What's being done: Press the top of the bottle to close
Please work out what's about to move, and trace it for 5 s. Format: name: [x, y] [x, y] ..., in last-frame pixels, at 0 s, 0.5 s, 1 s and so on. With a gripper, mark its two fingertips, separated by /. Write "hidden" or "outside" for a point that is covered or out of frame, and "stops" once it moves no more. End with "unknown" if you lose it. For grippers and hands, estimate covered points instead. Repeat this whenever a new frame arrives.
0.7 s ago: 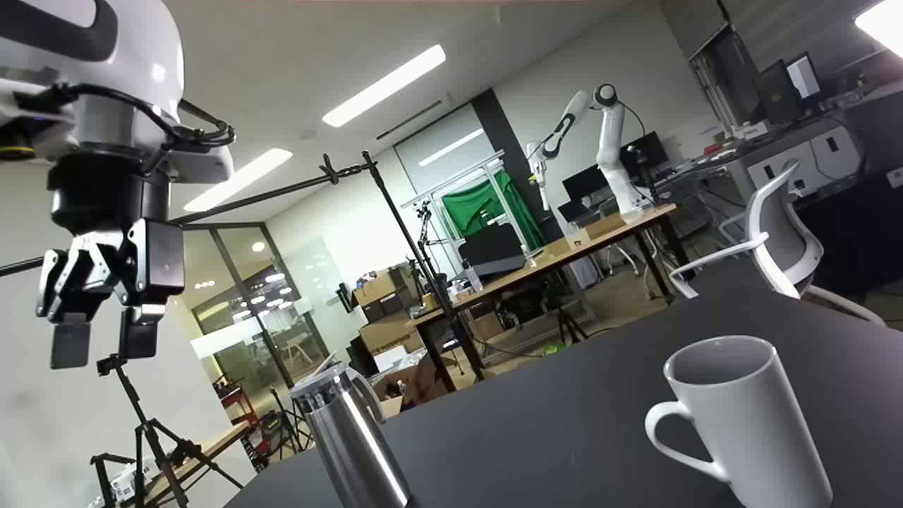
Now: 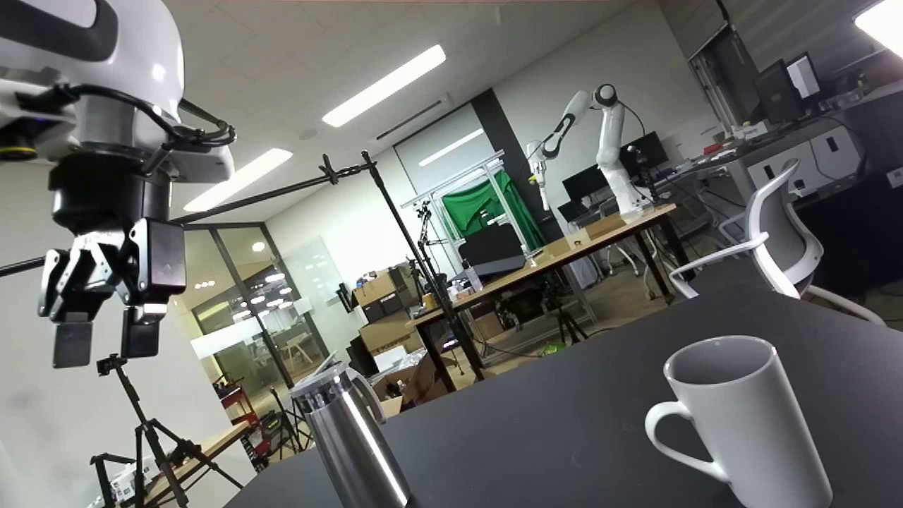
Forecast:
gripper: [140, 358]/[75, 367] [202, 334]/[148, 350] [291, 289]/[274, 299] [346, 302]/[345, 302] [345, 323]/[344, 324] [318, 329]/[318, 329] [315, 338]/[315, 338] [327, 348]/[326, 348] [344, 364]/[343, 364] [343, 363]/[342, 363] [330, 347]/[330, 347]

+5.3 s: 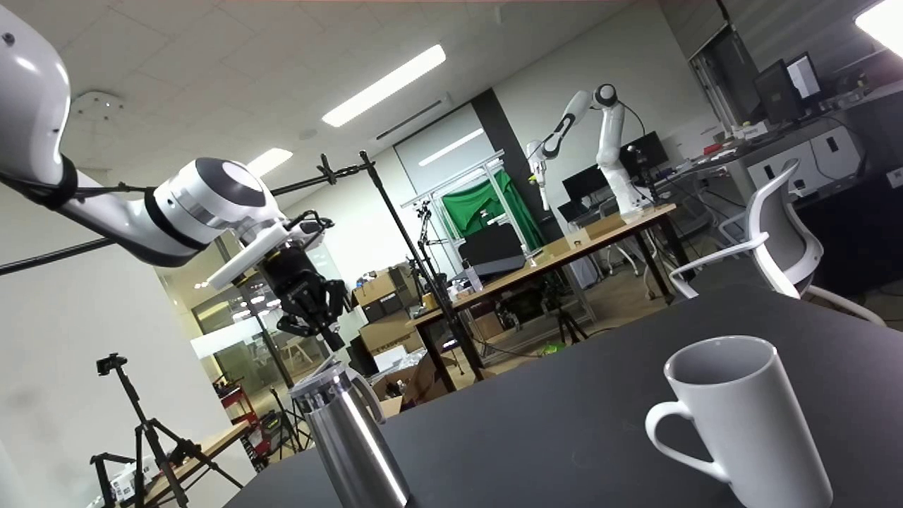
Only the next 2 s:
gripper: [340, 349]/[339, 349] [346, 356]/[346, 356] [340, 353]/[339, 353] [330, 291]/[320, 300] [322, 225]/[290, 258]

